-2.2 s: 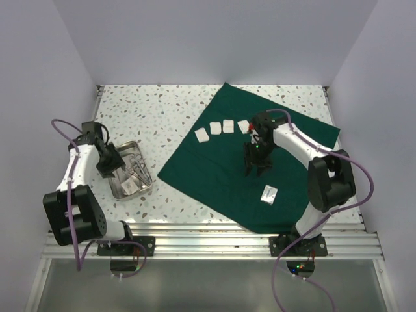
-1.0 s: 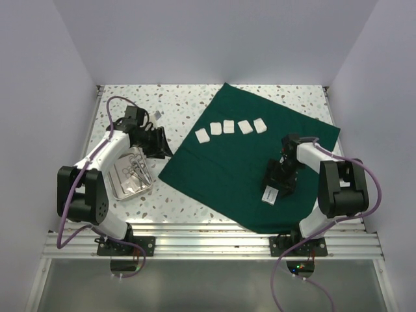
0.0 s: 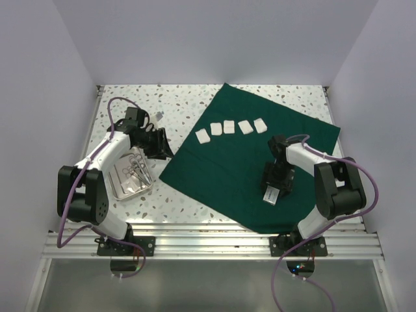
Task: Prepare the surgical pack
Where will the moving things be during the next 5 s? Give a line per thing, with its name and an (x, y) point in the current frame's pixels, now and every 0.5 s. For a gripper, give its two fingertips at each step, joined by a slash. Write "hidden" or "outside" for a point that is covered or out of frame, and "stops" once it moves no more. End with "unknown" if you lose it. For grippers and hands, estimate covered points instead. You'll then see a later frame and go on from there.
white printed suture packet: (272, 194) (272, 194) (271, 191) (261, 176) (240, 158) (234, 154) (223, 152) (207, 151) (147, 149) (130, 165) (122, 173)
robot's left gripper: (167, 158)/(174, 156) (167, 158)/(174, 156) (170, 157)/(176, 155) (186, 155)/(192, 153) (214, 154)/(218, 151) (222, 157)/(226, 155) (225, 158)/(228, 157) (220, 156)/(220, 156) (149, 153)/(149, 153) (115, 172)/(115, 172) (120, 174)/(120, 174)
robot's right gripper: (264, 193)/(279, 197) (264, 193)/(277, 197) (265, 192)/(276, 195) (257, 171)/(267, 175) (234, 154)/(245, 159) (228, 151)/(238, 157) (226, 151)/(235, 157) (225, 146)/(241, 156) (234, 144)/(250, 152) (232, 150)/(248, 156) (232, 153)/(248, 158)

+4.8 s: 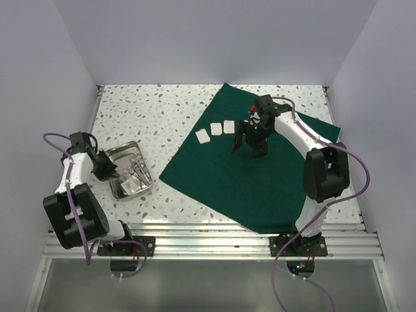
robot's left gripper: (119, 175)/(119, 175) (122, 174)/(122, 174) (116, 178)/(122, 172) (134, 161)/(141, 157) (161, 149)/(168, 146) (167, 146)/(173, 143) stops
robot's right gripper: (232, 153)/(248, 158) (232, 153)/(248, 158) (231, 154)/(248, 160) (235, 146)/(248, 151) (253, 123)/(264, 129) (257, 122)/(268, 127) (258, 123)/(268, 126) (259, 126)/(269, 129) (260, 127)/(267, 129) (262, 126)/(265, 128) (261, 125)/(261, 125)

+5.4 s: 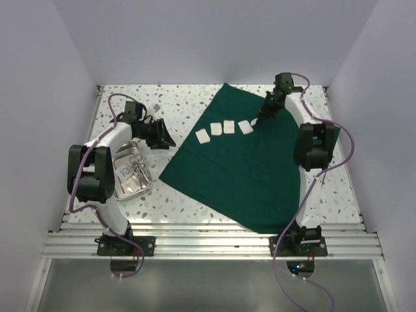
white gauze square: (255, 122) (246, 120) (240, 121) (241, 125) (244, 126) stops
robot's right gripper: (256, 118)/(256, 118) (243, 111)/(243, 111) (243, 120)/(243, 120) (244, 123)/(244, 123) (248, 128)/(248, 128) (249, 128)/(249, 128) (250, 130)/(253, 131) stops

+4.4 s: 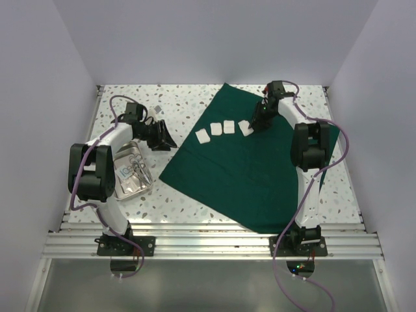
white gauze square: (245, 127) (245, 127) (245, 127) (245, 127) (245, 127) (244, 127) (239, 127) (218, 129) (210, 134) (209, 137) (190, 135)
white gauze square: (245, 127) (245, 127) (245, 127) (245, 127) (245, 127) (245, 127) (239, 128) (218, 129) (210, 134) (209, 138) (190, 136)
robot's left gripper: (171, 149)/(177, 146) (171, 148)/(178, 145) (172, 149)/(178, 146) (172, 148)/(178, 145) (173, 148)/(178, 145) (175, 147)/(180, 144) (185, 146)/(190, 141) (202, 142)/(204, 132) (206, 140)/(207, 128) (210, 139)/(210, 134) (191, 133)/(191, 133)
robot's right gripper: (250, 128)/(254, 130) (249, 130)/(254, 131) (249, 129)/(255, 131) (248, 129)/(255, 132) (247, 130)/(252, 131) (249, 130)/(249, 130) (248, 124)/(248, 124) (226, 124)/(226, 124) (214, 133)/(214, 133) (213, 136)/(213, 136) (206, 131)/(222, 136)

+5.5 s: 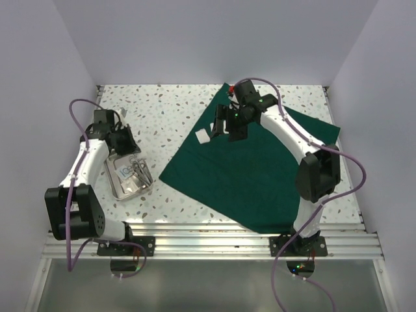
robot's left gripper: (140, 150)/(140, 150) (131, 161)/(131, 161) (136, 158)/(136, 158) (137, 156)/(137, 156) (136, 155)/(136, 155) (131, 156)/(134, 155) (127, 154)/(133, 151) (121, 149)/(128, 146) (151, 144)/(157, 142) (154, 142)/(159, 140) (155, 141)/(160, 139)
robot's right gripper: (212, 137)/(228, 140) (213, 142)/(229, 145) (214, 143)/(230, 146) (215, 144)/(231, 147) (215, 146)/(231, 149) (215, 147)/(231, 149) (214, 144)/(230, 147) (225, 127)/(239, 132) (228, 128)/(238, 132) (227, 129)/(236, 131) (229, 130)/(233, 131)

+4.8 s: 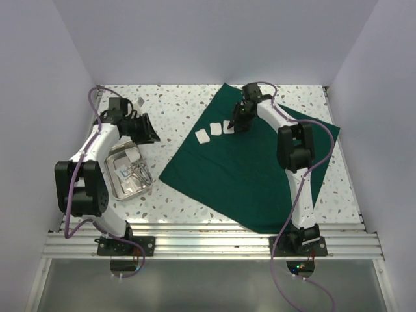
white gauze square: (228, 127) (228, 127) (223, 123) (216, 121) (214, 127) (214, 130) (213, 128) (213, 127) (215, 129) stops
robot's right gripper: (228, 129)/(235, 131) (230, 130)/(232, 131) (228, 123)/(228, 123) (215, 120)/(215, 120) (216, 127)/(216, 127) (217, 130)/(217, 130) (213, 119)/(213, 119) (216, 127)/(216, 127) (220, 130)/(220, 130) (219, 134)/(222, 135) (219, 134)/(224, 135)

